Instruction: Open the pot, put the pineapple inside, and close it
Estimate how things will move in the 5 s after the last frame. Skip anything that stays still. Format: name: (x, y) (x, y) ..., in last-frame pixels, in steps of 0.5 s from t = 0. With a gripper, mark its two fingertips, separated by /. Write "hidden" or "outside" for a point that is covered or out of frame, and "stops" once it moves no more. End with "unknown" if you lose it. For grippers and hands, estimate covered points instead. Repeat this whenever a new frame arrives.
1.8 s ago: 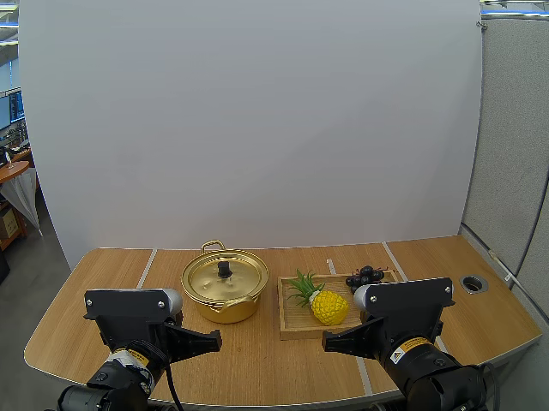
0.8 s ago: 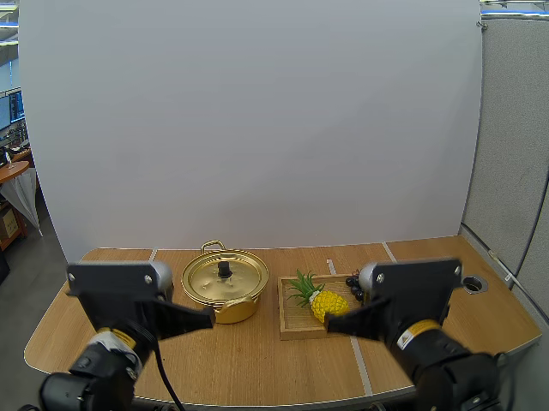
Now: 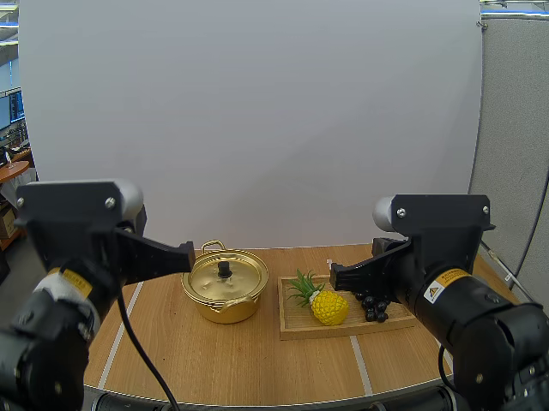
gold pot lid: (225, 276) (225, 276) (225, 276) (225, 276) (225, 276) (225, 276) (225, 276) (225, 276) (222, 216) (214, 93) (197, 21)
robot's left gripper: (148, 215)/(148, 215) (168, 218)/(168, 218) (165, 231)/(182, 230) (168, 238)/(205, 253) (215, 237)/(242, 254) (219, 252)/(243, 269) (217, 255)/(240, 271) (223, 259)/(232, 266) (222, 203)/(232, 209) (210, 94)/(223, 100) outside
robot's right gripper: (374, 253)/(374, 253) (368, 243)/(370, 243) (344, 231)/(392, 229) (344, 232)/(392, 229) (342, 232)/(391, 229) (340, 238)/(389, 236) (340, 238)/(389, 236) (340, 238)/(389, 236) (340, 238)/(389, 236) (340, 237)/(388, 236) (334, 249)/(380, 242)

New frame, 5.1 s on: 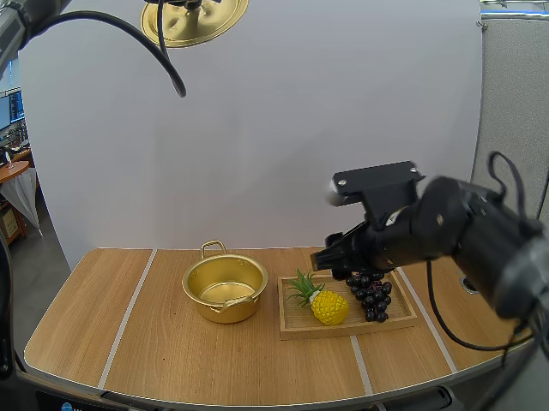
yellow toy pineapple: (322, 301) (322, 301) (322, 301) (322, 301) (323, 301) (324, 301) (278, 248) (229, 252) (228, 276) (227, 285) (228, 290)
robot's right gripper: (329, 259)/(374, 250) (307, 274)/(341, 263) (313, 298)/(344, 287) (313, 308)/(343, 297) (313, 318)/(342, 308) (314, 319)/(339, 310) (271, 268)/(297, 258) (213, 275)/(240, 264) (215, 298)/(241, 287) (217, 304)/(242, 292) (219, 305)/(247, 291)

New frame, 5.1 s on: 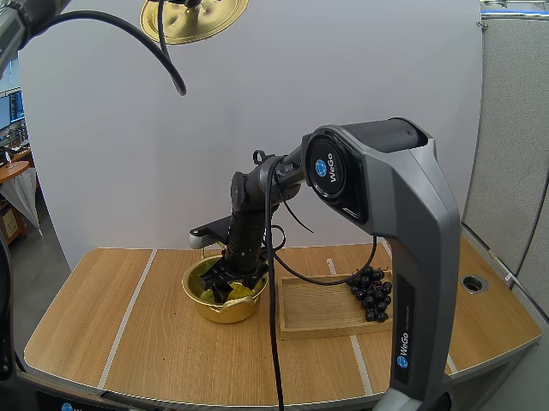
gold pot lid: (194, 6) (194, 6) (194, 6) (194, 6) (194, 6) (194, 6) (198, 57) (213, 135) (214, 223) (218, 249) (222, 260)
robot's left gripper: outside outside outside outside outside outside (189, 36)/(204, 42) (212, 125)/(223, 131) (215, 211)/(224, 218) (218, 240)/(226, 248) (224, 250)/(232, 257)
robot's right gripper: (219, 304)/(247, 290) (215, 263)/(245, 249) (235, 266)/(270, 245) (274, 253)/(275, 253) (285, 238)/(285, 238) (302, 236)/(302, 236) stops

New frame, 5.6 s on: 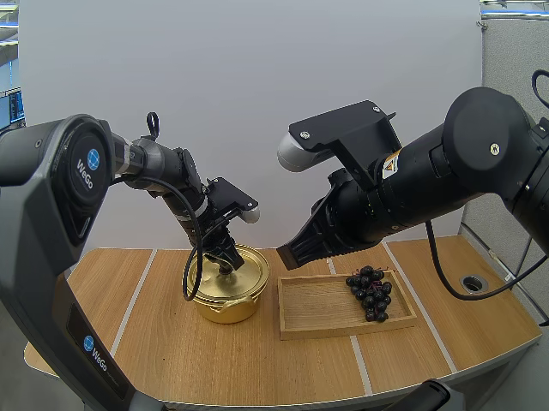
robot's left gripper: (224, 256)/(232, 264) (224, 260)/(232, 268) (219, 259)/(238, 279) (215, 217)/(236, 242) (191, 145)/(220, 180) (167, 127)/(178, 138) (158, 127)/(158, 127) (121, 66)/(121, 66) (76, 106)/(76, 106) (103, 176)/(103, 176) (140, 232)/(140, 232)
robot's right gripper: (306, 236)/(306, 236) (306, 236)/(306, 236) (306, 236)/(306, 236) (306, 236)/(306, 236) (306, 236)/(306, 236) (306, 236)/(306, 236) (304, 225)/(304, 225) (376, 136)/(376, 136) (435, 91)/(435, 91) (407, 169)/(407, 169) (375, 247)/(375, 247)

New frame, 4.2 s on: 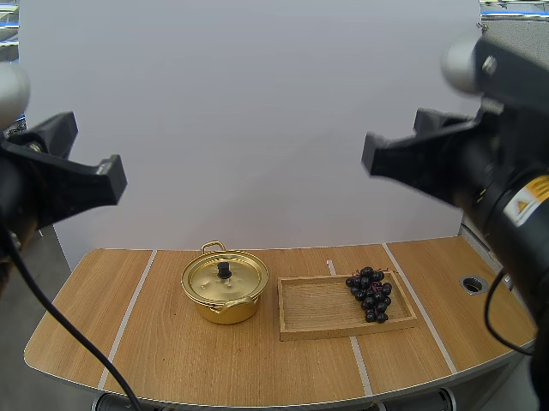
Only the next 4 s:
robot's left gripper: (67, 124)/(67, 124) (122, 207)/(122, 207) (151, 257)/(151, 257) (162, 279)/(162, 279) (163, 304)/(163, 304) (163, 306)/(163, 306) (163, 306)/(163, 306) (162, 306)/(162, 306) (157, 306)/(158, 306)
robot's right gripper: (425, 116)/(425, 116) (400, 193)/(400, 193) (367, 273)/(367, 273) (363, 296)/(363, 296) (358, 316)/(358, 316) stops

